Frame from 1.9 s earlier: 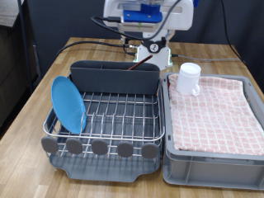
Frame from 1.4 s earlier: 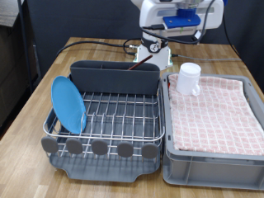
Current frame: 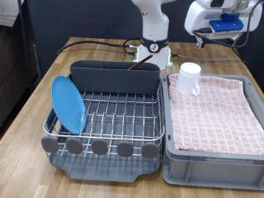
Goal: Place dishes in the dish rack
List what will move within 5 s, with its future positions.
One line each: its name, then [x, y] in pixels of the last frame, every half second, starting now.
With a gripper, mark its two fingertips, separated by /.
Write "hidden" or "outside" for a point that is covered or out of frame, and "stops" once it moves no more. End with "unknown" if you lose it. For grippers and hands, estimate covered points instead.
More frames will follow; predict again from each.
white mug: [189, 79] [189, 79] [189, 79] [189, 79] [189, 79] [189, 79] [189, 79] [189, 79] [189, 78] [187, 67] [186, 60]
gripper: [201, 47]/[226, 45] [199, 63]/[223, 61] [195, 74]/[218, 72] [188, 78]/[211, 76] [185, 82]/[207, 78] [184, 86]/[206, 82] [185, 89]/[206, 84] [192, 88]/[199, 87] [194, 86]/[196, 86] [192, 74]/[194, 74] [190, 65]/[193, 65]

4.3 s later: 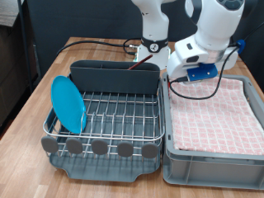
white mug: [188, 70] [186, 63] [181, 60] [172, 67] [167, 76] [166, 87] [165, 106] [163, 122] [157, 132] [151, 139] [149, 147]
gripper: [194, 79]/[196, 79] [191, 68]/[193, 68] [188, 66]/[190, 66] [174, 71]/[176, 71] [170, 81]/[173, 81] [168, 90]/[171, 90] [168, 109]/[171, 110] [164, 128]/[167, 128] [157, 135]/[160, 136] [151, 143]/[154, 143] [148, 151]/[151, 151]

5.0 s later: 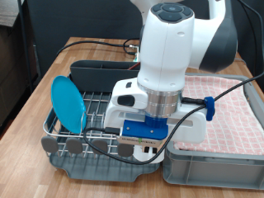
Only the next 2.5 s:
white mug: [149, 147] [147, 160] [148, 162] stops
gripper: [148, 151]/[151, 151] [142, 156]/[159, 157] [145, 143]/[181, 143] [153, 130]/[194, 133] [174, 124]/[217, 129] [191, 112]/[233, 119]

